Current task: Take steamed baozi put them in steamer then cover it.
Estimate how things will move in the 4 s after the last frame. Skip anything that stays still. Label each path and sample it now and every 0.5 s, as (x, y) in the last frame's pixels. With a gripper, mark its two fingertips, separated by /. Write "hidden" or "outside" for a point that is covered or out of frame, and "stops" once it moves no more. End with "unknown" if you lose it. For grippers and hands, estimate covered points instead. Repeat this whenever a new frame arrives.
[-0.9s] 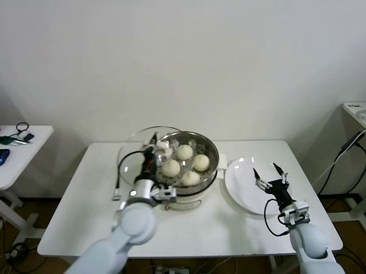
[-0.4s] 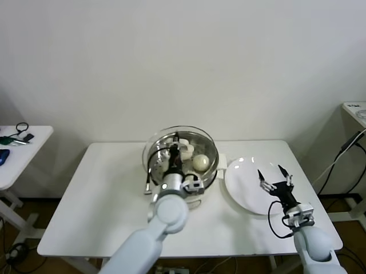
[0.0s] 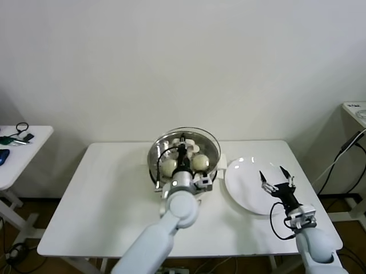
robot's left gripper: (181, 135)/(181, 137) (182, 137)/(182, 138) (180, 139)/(180, 140) (181, 139)/(182, 140) (181, 138)/(181, 143) (175, 136)/(177, 151) (157, 136)/(165, 153) (108, 153)/(130, 165) (85, 174)/(111, 176)
robot's right gripper: (282, 167)/(261, 171) (283, 167)/(262, 171) (284, 167)/(263, 171) (284, 168)/(263, 172) (285, 169)/(264, 173) (286, 172)/(265, 174) (285, 173)/(264, 175) (282, 174)/(262, 177) (283, 176)/(262, 179)

